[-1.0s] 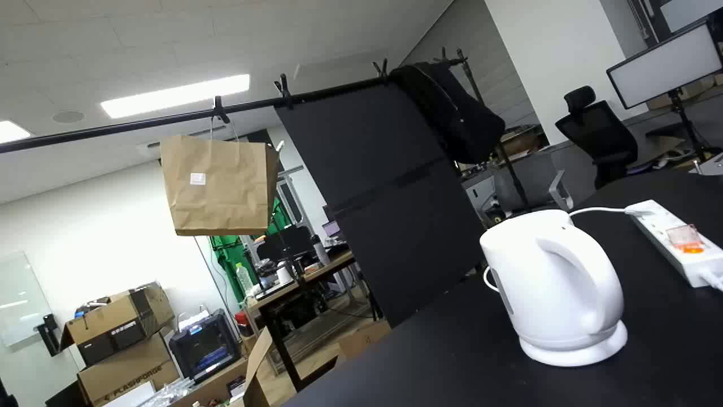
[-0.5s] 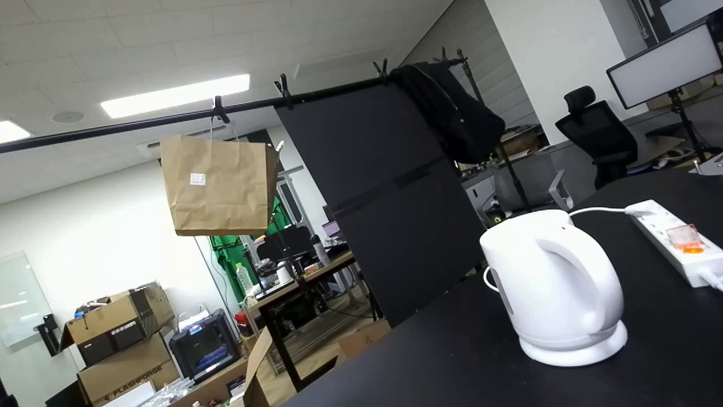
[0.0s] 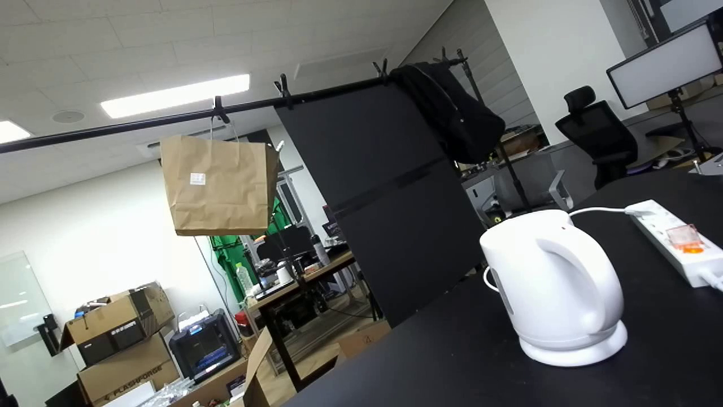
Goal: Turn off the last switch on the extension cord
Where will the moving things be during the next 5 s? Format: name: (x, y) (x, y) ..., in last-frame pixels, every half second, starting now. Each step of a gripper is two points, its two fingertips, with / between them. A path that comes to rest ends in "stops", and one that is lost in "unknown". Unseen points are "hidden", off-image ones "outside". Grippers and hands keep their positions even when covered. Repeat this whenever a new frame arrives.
gripper: outside outside outside (720, 58)/outside (709, 67)/(717, 82) (674, 133)/(676, 141) (663, 190)/(663, 190) (673, 202)/(673, 202) (679, 212)/(679, 212) (690, 225)/(690, 225) (686, 231)/(687, 232)

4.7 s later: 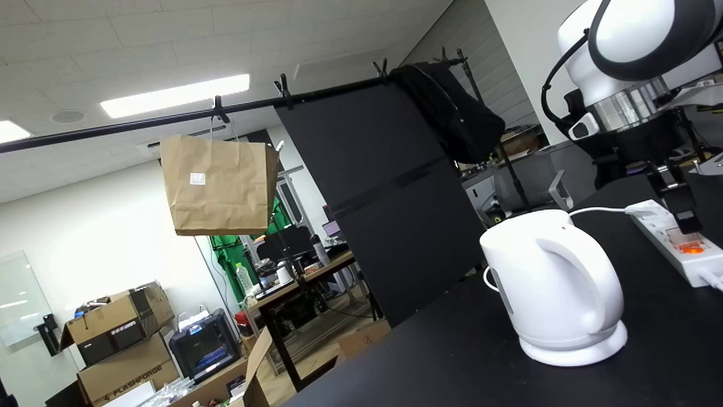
gripper: (692, 230)/(692, 230) (686, 234)/(686, 234) (686, 241)/(686, 241) (685, 245)/(685, 245) (688, 248)/(688, 249) (689, 249)/(689, 249) (688, 249)/(688, 249) (686, 249)/(686, 249) (684, 250)/(685, 250) (670, 246)/(670, 246) (626, 208)/(627, 210)

